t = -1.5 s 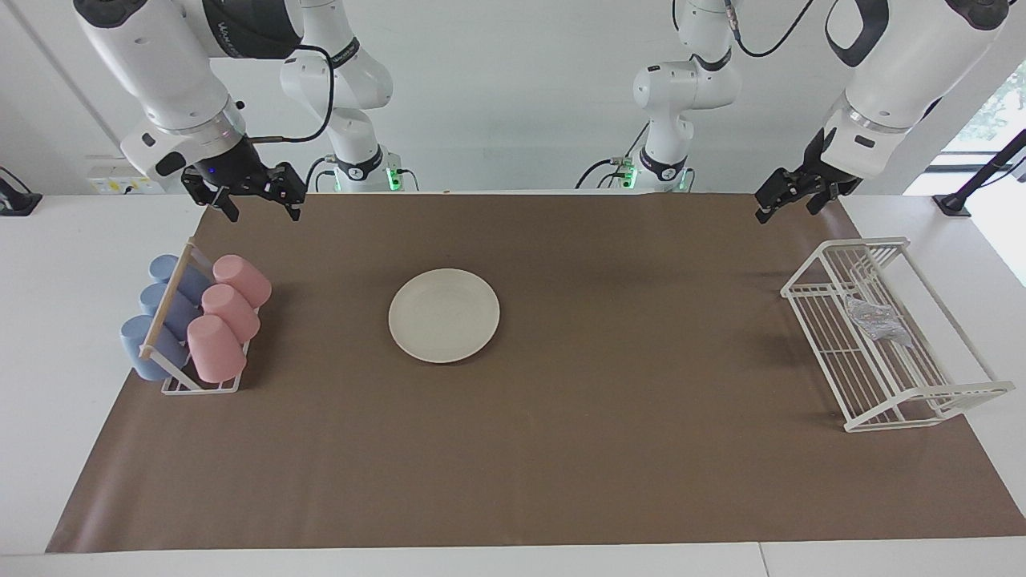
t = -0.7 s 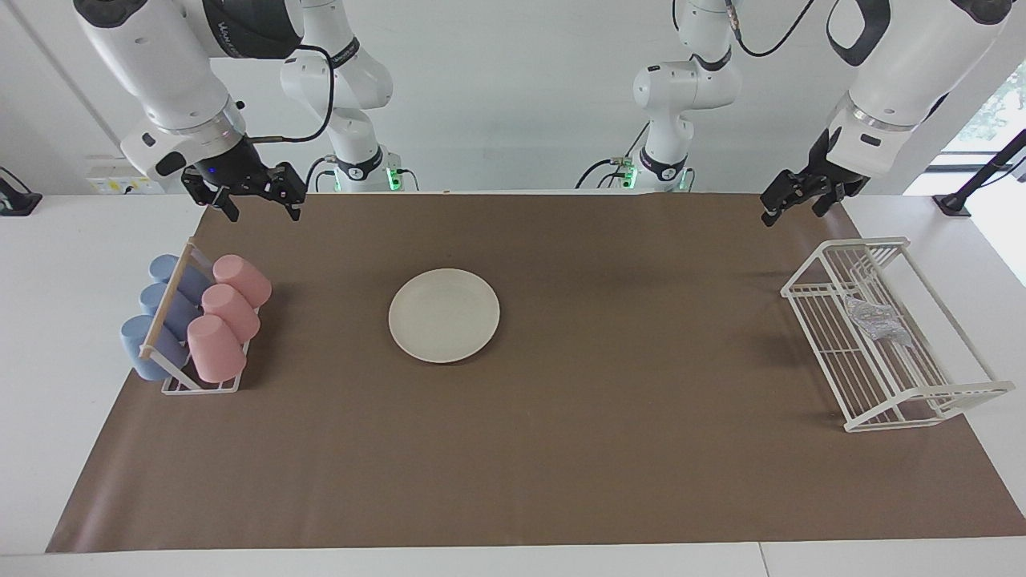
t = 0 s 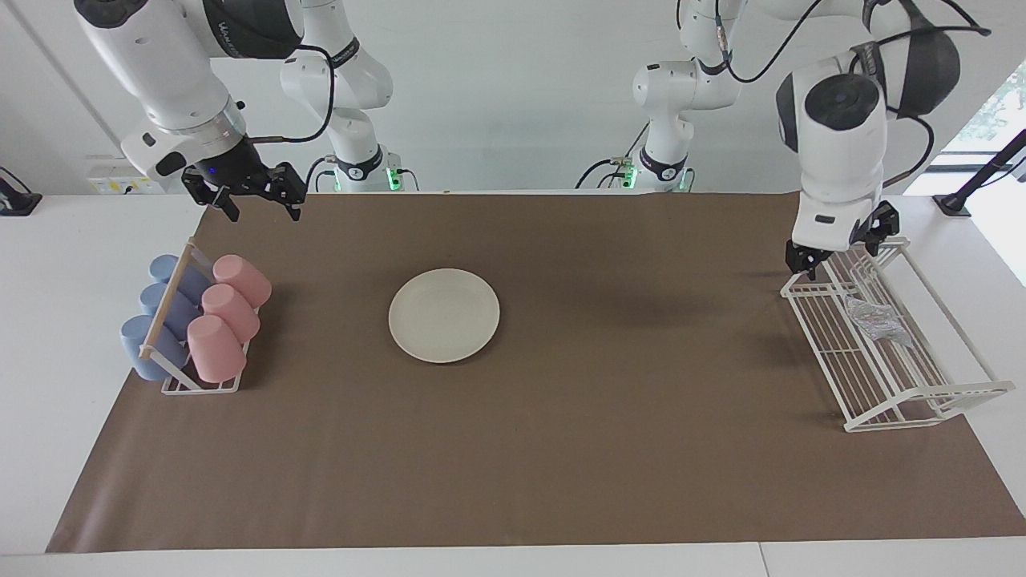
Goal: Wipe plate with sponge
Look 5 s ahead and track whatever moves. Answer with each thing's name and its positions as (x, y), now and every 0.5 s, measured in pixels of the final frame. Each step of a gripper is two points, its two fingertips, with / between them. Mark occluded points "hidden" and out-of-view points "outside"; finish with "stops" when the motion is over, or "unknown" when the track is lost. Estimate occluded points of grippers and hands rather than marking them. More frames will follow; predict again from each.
silver mesh sponge: (877, 321) (877, 321) (878, 321) (897, 319) (816, 291) (720, 247) (589, 231) (523, 225) stops
robot's left gripper: (819, 296)/(875, 272) (844, 337)/(897, 312) (858, 335)/(889, 320) (886, 322)/(889, 320) (811, 280)/(813, 278) (707, 245)/(708, 245) (580, 225)/(581, 226) (516, 223)/(517, 224) (537, 225)/(537, 226) stops
robot's right gripper: (240, 217)/(297, 217) (268, 214)/(323, 218) (290, 207)/(340, 221) (295, 201)/(337, 226) (315, 195)/(345, 227) (377, 185)/(393, 223) (420, 172)/(438, 209) (465, 171)/(476, 208) (486, 191)/(493, 227) (504, 198)/(513, 231) (509, 200)/(520, 232)

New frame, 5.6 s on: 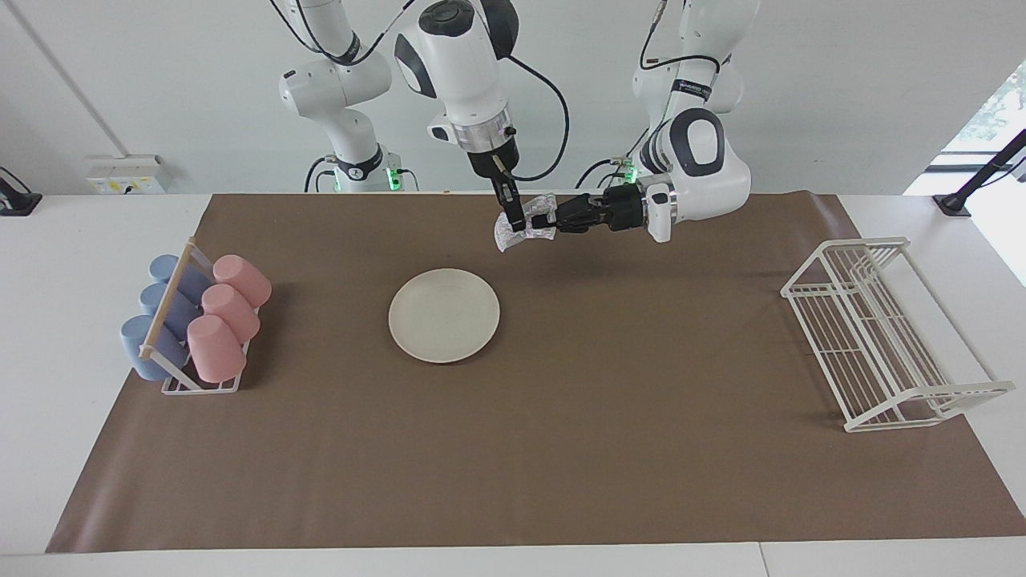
silver mesh sponge: (524, 221) (526, 217) (528, 217) (498, 278) (487, 297) (471, 302) (433, 316) (428, 317) (461, 308) (425, 320) (455, 310)
robot's left gripper: (534, 222)/(534, 223) (533, 218)/(533, 219) (542, 212)/(543, 227) (582, 236)/(595, 252) (617, 251)/(643, 263) (631, 255)/(659, 265) (632, 255)/(659, 266) stops
robot's right gripper: (514, 213)/(519, 228) (519, 219)/(520, 221) (521, 216)/(522, 218) (490, 281)/(491, 283) (477, 298)/(478, 300) (465, 304)/(466, 306) (421, 320)/(423, 322) (440, 313)/(441, 316) (454, 310)/(456, 312) (417, 323)/(419, 325) (459, 308)/(460, 310)

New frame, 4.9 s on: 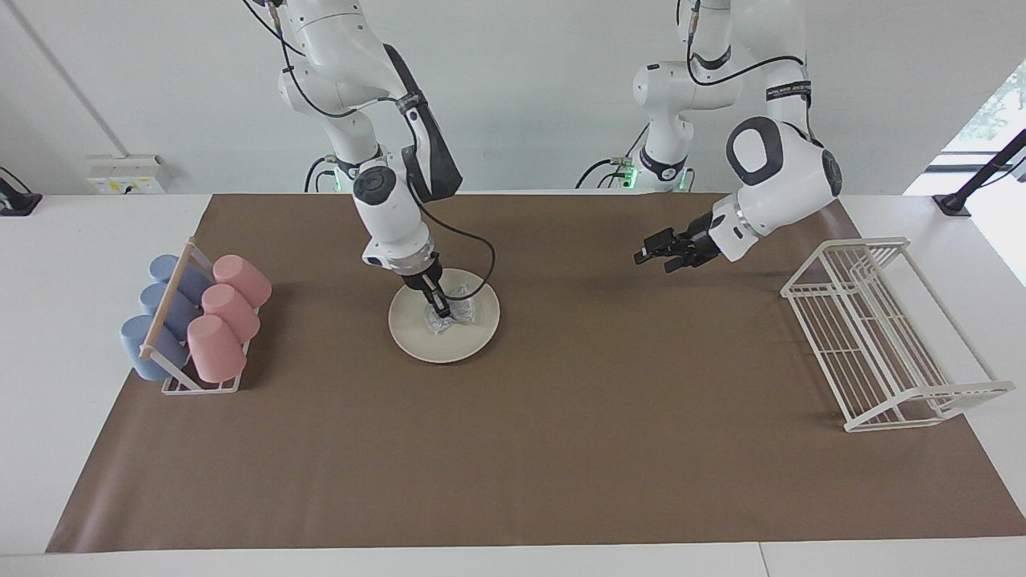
silver mesh sponge: (451, 311) (466, 306) (485, 302) (519, 278) (547, 247) (550, 241) (549, 240) (549, 241) (552, 243) (587, 257) (637, 272)
robot's left gripper: (637, 261)/(664, 269) (638, 262)/(665, 270) (638, 263)/(666, 271) (630, 253)/(652, 266) (611, 226)/(620, 249) (572, 216)/(581, 242) (565, 218)/(570, 237) (565, 228)/(565, 230) (567, 230)/(567, 231) (600, 247)/(601, 248) (649, 260)/(651, 260)
robot's right gripper: (442, 314)/(443, 316) (465, 306)/(466, 309) (481, 305)/(482, 307) (509, 284)/(509, 287) (540, 249)/(541, 252) (545, 237)/(546, 239) (542, 238)/(543, 241) (542, 239)/(543, 241) (533, 233)/(537, 244) (457, 224)/(487, 252) (351, 213)/(397, 233)

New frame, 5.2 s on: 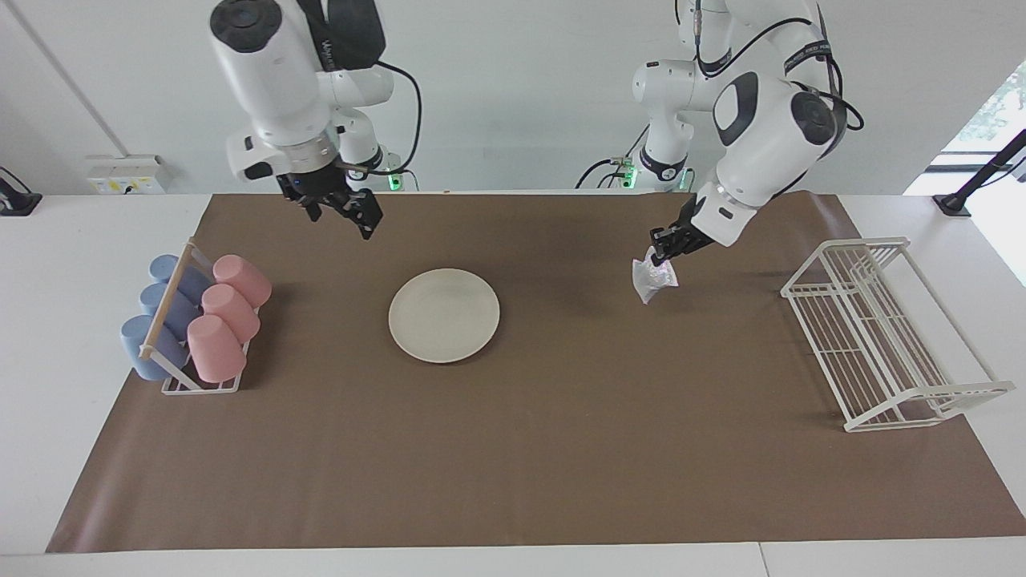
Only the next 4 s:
silver mesh sponge: (654, 276) (704, 264) (780, 271) (868, 296) (887, 315) (880, 321) stops
robot's left gripper: (657, 262)/(660, 261) (709, 247)/(712, 246) (787, 254)/(789, 252) (858, 296)/(861, 294) (869, 307)/(873, 306) (858, 317)/(875, 309) (828, 322)/(877, 298) (796, 297)/(849, 273) (777, 247)/(825, 232)
robot's right gripper: (299, 223)/(348, 237) (262, 227)/(316, 232) (258, 230)/(315, 227) (251, 223)/(307, 220) (236, 216)/(293, 212) (211, 215)/(267, 212) (207, 220)/(265, 217) (198, 230)/(257, 228) (197, 228)/(257, 226)

